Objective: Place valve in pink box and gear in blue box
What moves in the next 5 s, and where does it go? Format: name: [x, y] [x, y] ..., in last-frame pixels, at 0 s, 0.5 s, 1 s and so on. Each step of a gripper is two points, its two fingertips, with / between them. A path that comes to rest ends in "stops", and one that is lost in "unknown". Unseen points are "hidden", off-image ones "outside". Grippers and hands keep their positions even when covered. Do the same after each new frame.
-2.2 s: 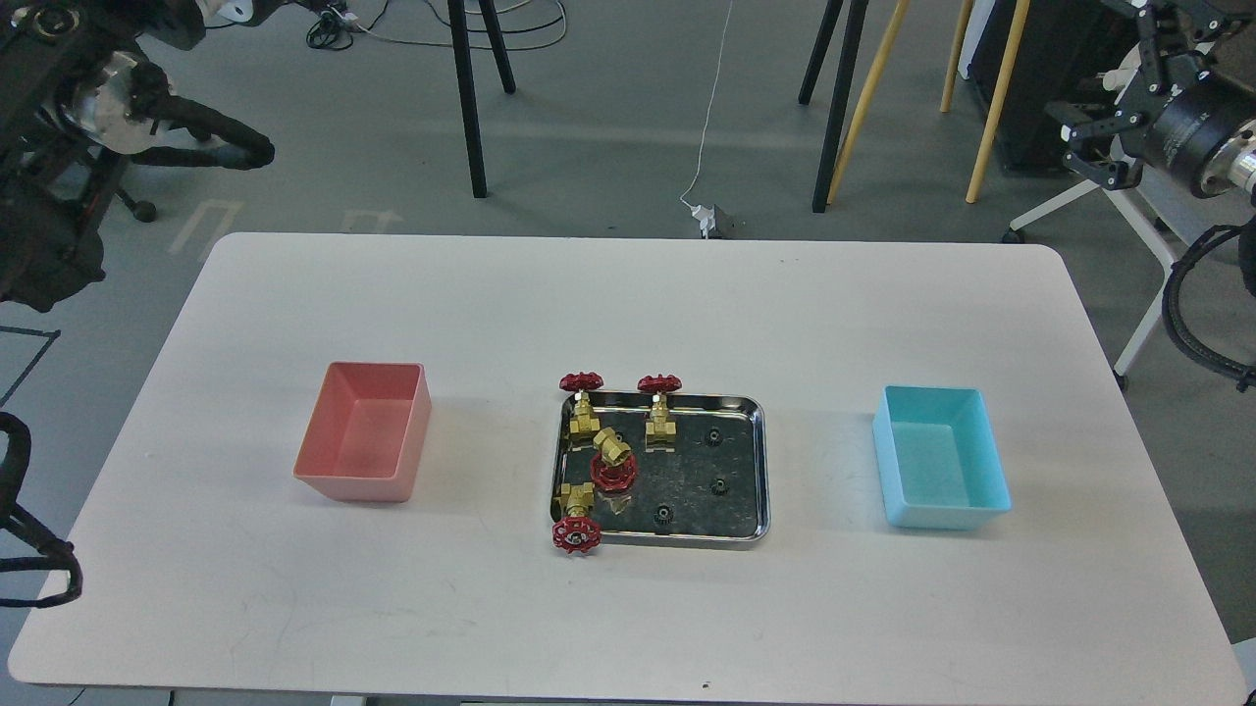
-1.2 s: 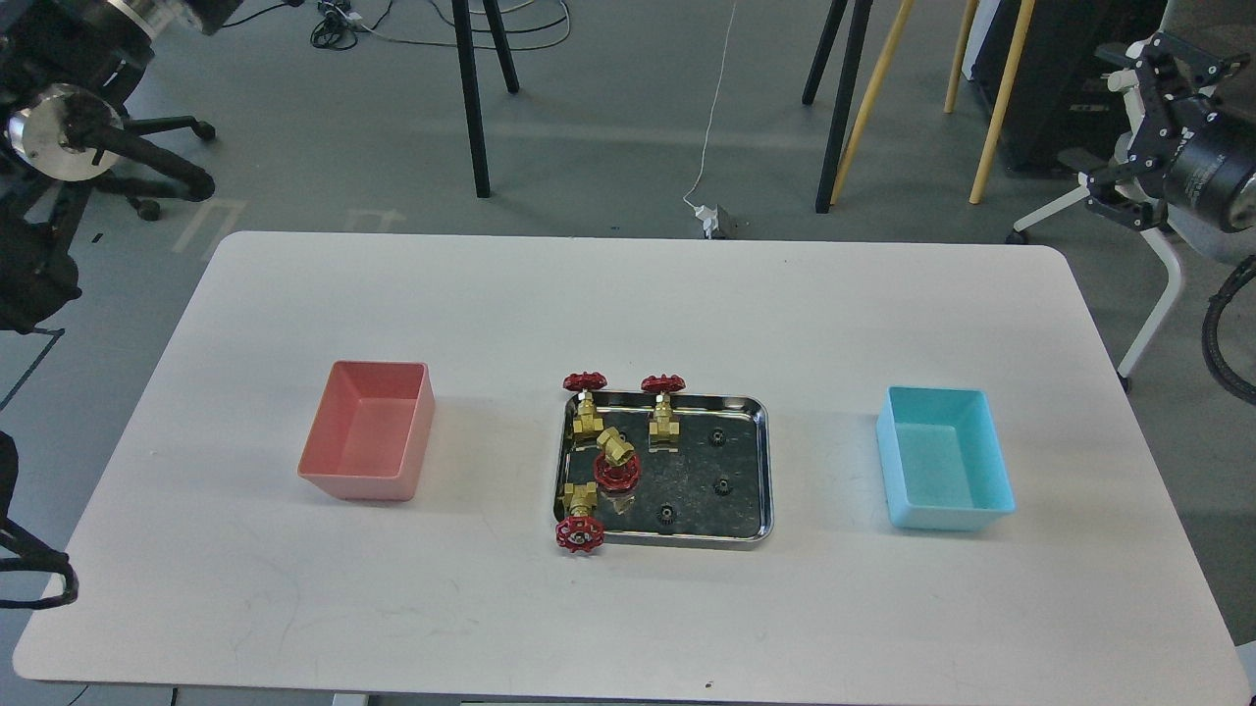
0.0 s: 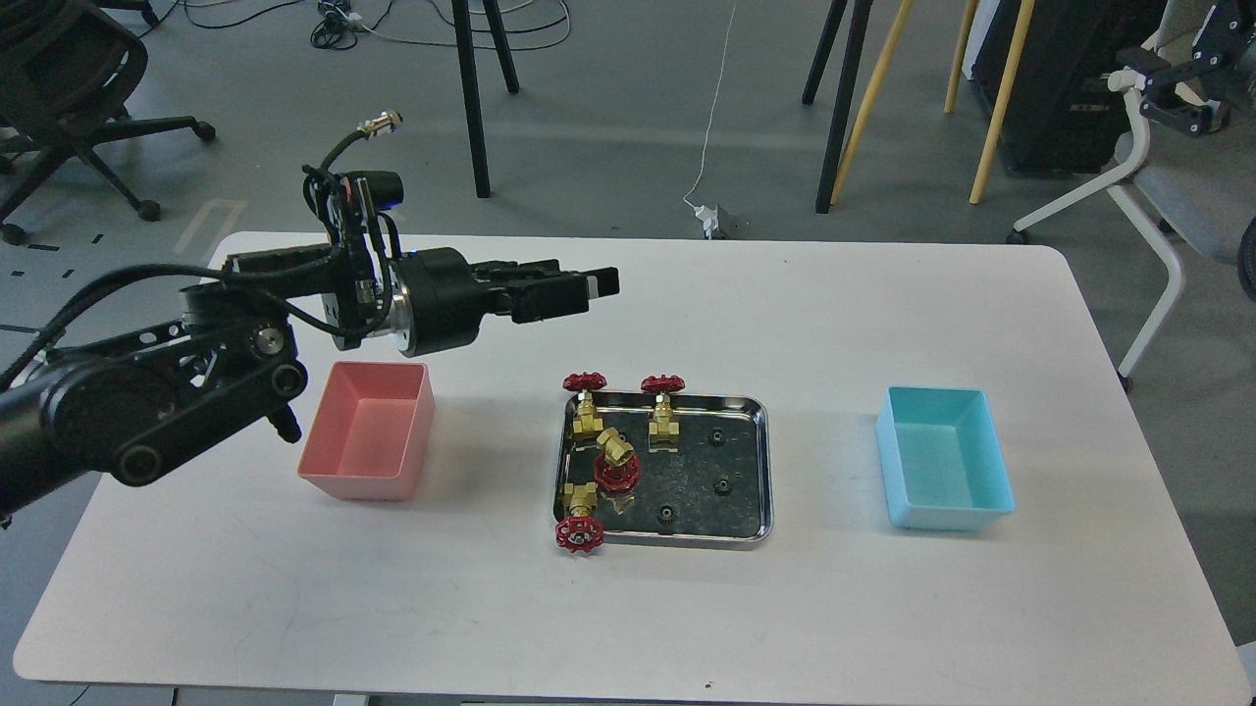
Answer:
brass valve with red handwheel: [616, 461] [616, 461] [616, 461] [616, 461] [616, 460] [613, 448] [597, 405] [522, 411] [444, 422] [386, 434] [384, 433]
robot's left gripper: [603, 283]/[548, 277] [644, 415]/[594, 369] [628, 458]/[576, 410] [629, 455]/[581, 414] [632, 448]/[600, 420] [623, 441]/[611, 430] [601, 382]/[587, 374] [420, 319]/[403, 314] [348, 366]/[330, 362] [389, 404]/[336, 398] [359, 260]/[309, 291]
robot's right gripper: outside/[1119, 46] outside/[1150, 19] outside/[1137, 14] outside/[1133, 16] outside/[1134, 31] outside/[1137, 38] outside/[1135, 43] outside/[1137, 43] outside/[1136, 30] outside/[1135, 27] outside/[1108, 63]

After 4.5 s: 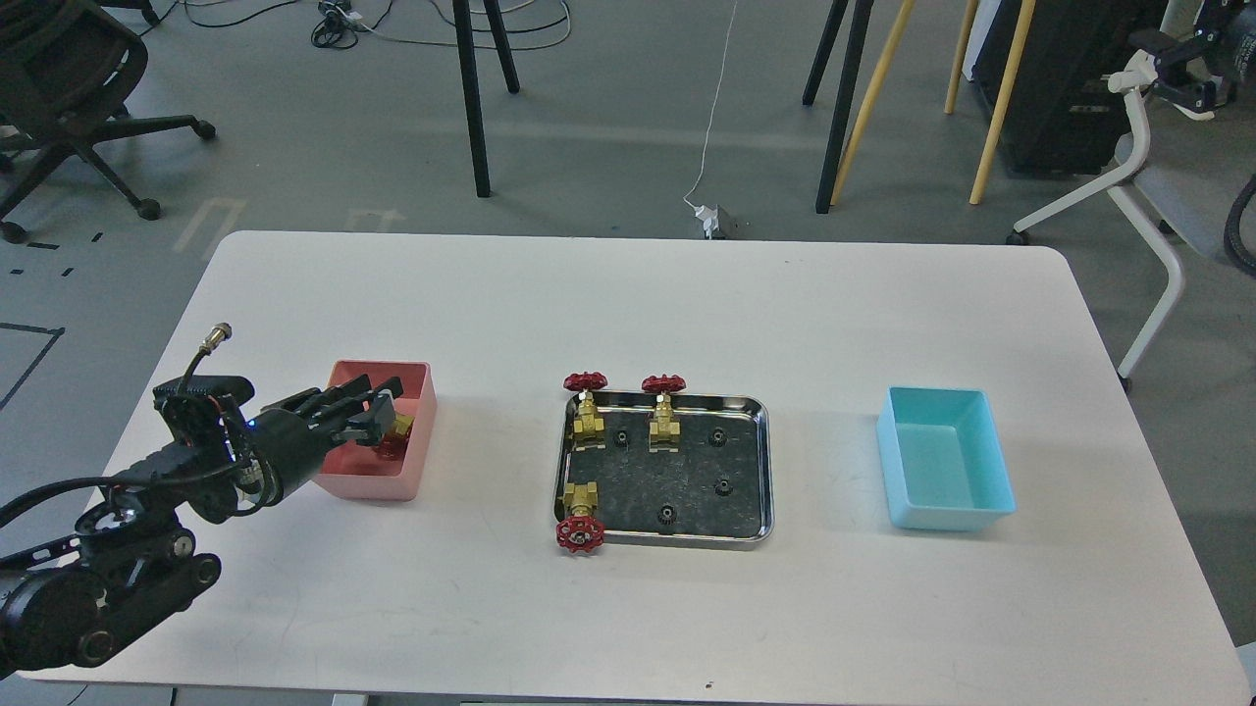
small black gear: [722, 484] [722, 484] [722, 484] [722, 484] [722, 484] [722, 484] hidden hidden [710, 490] [698, 462] [714, 392]
robot's left gripper: [394, 400]/[340, 396] [349, 231]/[303, 266] outside outside outside outside outside outside outside outside outside
robot's right gripper: outside/[1134, 27] outside/[1098, 68] [828, 128]/[871, 185] [701, 347]/[765, 328] [663, 489]/[717, 443] [706, 498]/[751, 456] [697, 498]/[735, 462] [703, 497]/[731, 467] [710, 498]/[727, 478] [715, 490]/[722, 483] [708, 388]/[714, 383]

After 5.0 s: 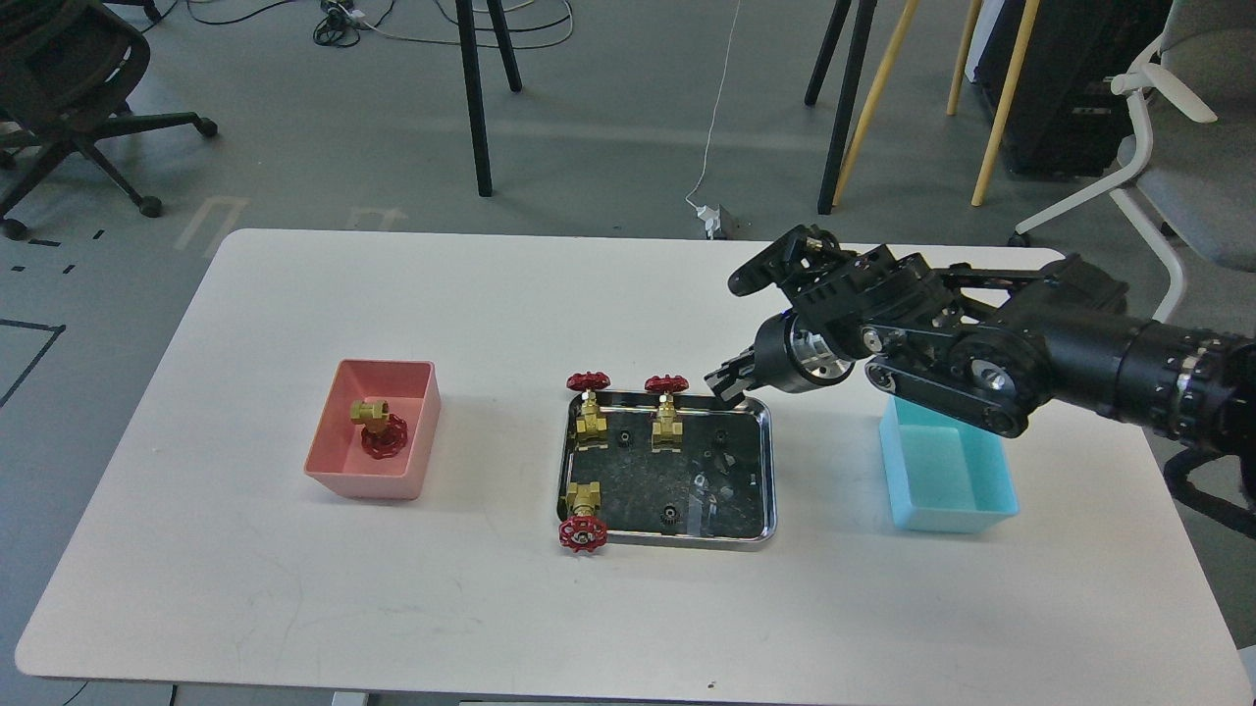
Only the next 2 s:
small black gear: [716, 386] [846, 407] [934, 425] [925, 450] [918, 461]
robot's right gripper: [712, 383]/[719, 378] [949, 392]/[957, 389] [919, 426]/[965, 412] [881, 358]/[941, 350] [960, 43]/[993, 102]

